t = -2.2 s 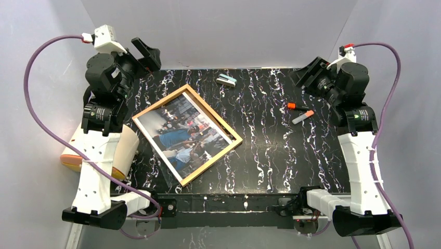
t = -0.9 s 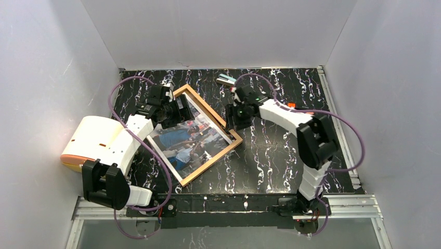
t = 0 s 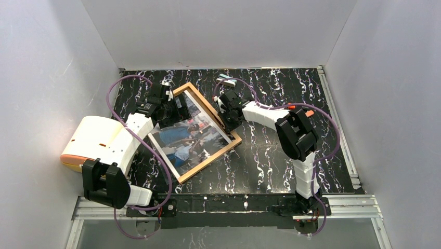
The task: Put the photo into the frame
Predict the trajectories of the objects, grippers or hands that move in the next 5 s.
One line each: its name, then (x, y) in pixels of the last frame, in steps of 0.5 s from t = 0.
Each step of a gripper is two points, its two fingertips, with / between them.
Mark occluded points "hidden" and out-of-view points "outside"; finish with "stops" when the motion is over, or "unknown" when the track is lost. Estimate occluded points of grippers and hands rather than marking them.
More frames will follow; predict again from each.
wooden picture frame: (187, 131) (190, 119) (192, 133) (192, 134) (202, 128) (209, 128) (213, 130) (218, 125) (222, 111) (219, 106) (219, 108)
printed photo: (183, 134) (184, 131) (186, 141) (188, 149) stops
clear plastic sheet: (186, 133) (187, 131) (191, 139) (196, 146) (203, 148) (207, 148) stops
robot's left gripper: (175, 123)/(191, 117) (173, 124)/(189, 117) (169, 128)/(185, 120) (167, 120)/(183, 112) (167, 117)/(184, 106) (173, 147)/(188, 138) (182, 145)/(187, 143) (184, 134)/(188, 133) (187, 118)/(190, 116) (183, 112)/(186, 111) (184, 112)/(187, 111)
robot's right gripper: (228, 131)/(231, 129) (232, 115)/(236, 113) (235, 129)/(238, 127) (231, 126)/(235, 125) (245, 122)/(250, 120) (252, 136)/(256, 135) (254, 142)/(258, 141) (252, 144)/(263, 143) (252, 124)/(273, 126) (254, 123)/(275, 125) (218, 101)/(234, 107)

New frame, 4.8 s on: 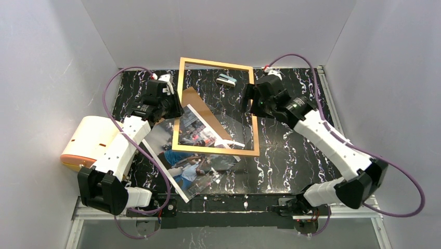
wooden picture frame: (216, 107) (223, 111) (223, 112) (222, 112) (218, 111) (221, 101) (222, 98) (217, 109) (229, 118) (246, 122) (254, 127)
robot's left gripper: (180, 112)/(184, 111) (187, 113)/(191, 113) (186, 114)/(190, 113) (186, 114)/(190, 114) (184, 108)/(199, 106) (186, 86)/(202, 82) (178, 79)/(192, 68) (181, 111)/(197, 99) (192, 117)/(207, 107) (202, 127)/(216, 118) (204, 129)/(218, 120)
robot's right gripper: (238, 107)/(257, 111) (195, 92)/(210, 99) (185, 94)/(193, 98) (182, 93)/(187, 96) (184, 90)/(188, 93) (196, 67)/(199, 70) (207, 66)/(209, 70) (208, 76)/(208, 80) (228, 84)/(227, 88) (253, 85)/(249, 95) (266, 86)/(267, 98)

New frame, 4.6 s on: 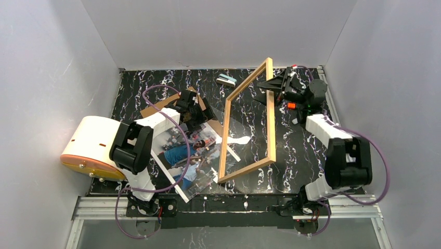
wooden picture frame: (249, 123) (256, 128) (260, 133) (260, 136) (259, 139) (260, 141) (261, 138) (264, 131) (267, 127) stops
grey marker with orange cap: (302, 117) (302, 117) (302, 117) hidden hidden hidden (303, 116) (307, 115) (311, 114) stops
robot's left gripper: (203, 127)/(217, 118) (204, 129)/(218, 120) (203, 129)/(218, 122) (202, 130)/(216, 124) (202, 131)/(216, 124) (202, 131)/(216, 125) (201, 131)/(214, 126) (197, 130)/(211, 127) (190, 131)/(204, 128) (176, 123)/(194, 117) (170, 145)/(188, 136)
robot's right gripper: (258, 85)/(254, 97) (270, 92)/(275, 104) (278, 113)/(286, 119) (287, 120)/(296, 125) (285, 121)/(293, 125) (283, 125)/(294, 128) (290, 125)/(295, 126) (295, 117)/(300, 118) (292, 112)/(307, 113) (237, 111)/(249, 114) (212, 135)/(222, 138)

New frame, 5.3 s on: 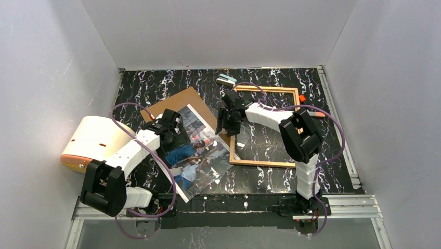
brown backing board: (187, 130) (187, 130) (187, 130) (187, 130) (185, 130) (182, 130) (178, 129) stops
clear plastic sheet: (208, 149) (208, 149) (208, 149) (207, 146) (205, 143) (202, 140) (200, 138) stops
robot's left gripper: (169, 154)/(186, 144) (168, 157)/(185, 147) (172, 157)/(187, 145) (181, 149)/(191, 136) (177, 151)/(188, 138) (180, 146)/(190, 137) (170, 150)/(181, 143) (169, 144)/(182, 137) (166, 147)/(177, 142) stops
robot's right gripper: (216, 133)/(227, 135) (219, 134)/(233, 134) (219, 134)/(233, 133) (218, 134)/(233, 133) (211, 135)/(225, 135) (206, 125)/(218, 126) (210, 114)/(223, 114) (211, 121)/(222, 121) (209, 130)/(219, 131) (212, 135)/(218, 137) (214, 134)/(217, 135)

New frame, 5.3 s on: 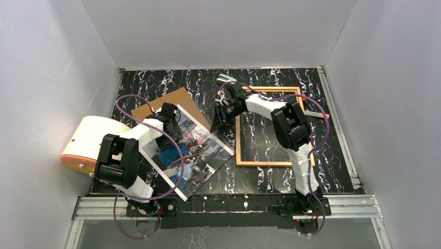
clear plastic sheet: (198, 136) (198, 132) (204, 128) (233, 123) (258, 118) (264, 119) (267, 120) stops
robot's left gripper: (167, 145)/(177, 140) (167, 145)/(178, 140) (172, 114)/(188, 107) (182, 115)/(197, 107) (202, 125)/(214, 119) (218, 123)/(227, 119) (226, 123)/(234, 120) (229, 120)/(237, 118) (230, 120)/(238, 117) stops
robot's right gripper: (210, 132)/(214, 133) (205, 133)/(206, 133) (215, 117)/(215, 117) (257, 111)/(257, 111) (279, 121)/(279, 121) (287, 119)/(287, 119) (290, 123)/(290, 123) (289, 123)/(289, 123) (292, 124)/(292, 124) (290, 124)/(290, 124) (287, 123)/(287, 123)

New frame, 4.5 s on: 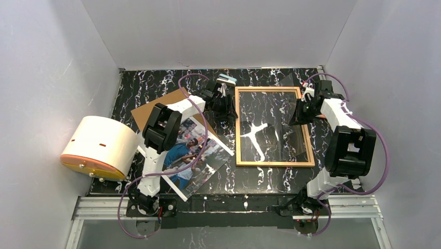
wooden picture frame: (272, 127) (270, 127) (266, 128) (261, 129) (257, 130) (258, 128) stops
clear plastic sheet: (269, 121) (266, 121) (263, 122) (259, 121) (256, 119) (258, 114) (259, 111) (258, 114) (258, 118) stops
robot's left gripper: (231, 119)/(238, 117) (233, 119)/(237, 118) (232, 119)/(234, 118) (222, 123)/(224, 122) (224, 117)/(226, 117) (216, 119)/(216, 119) (214, 119)/(217, 117) (208, 118)/(211, 116) (208, 117)/(214, 113) (215, 116)/(221, 112) (219, 116)/(225, 112)
robot's right gripper: (290, 123)/(290, 123) (287, 123)/(287, 123) (280, 124)/(280, 124) (275, 121)/(275, 121) (274, 120)/(274, 120) (275, 112)/(275, 112) (272, 98)/(272, 98) (260, 108)/(260, 108) (272, 123)/(272, 123) (277, 125)/(277, 125) (278, 126)/(278, 126)

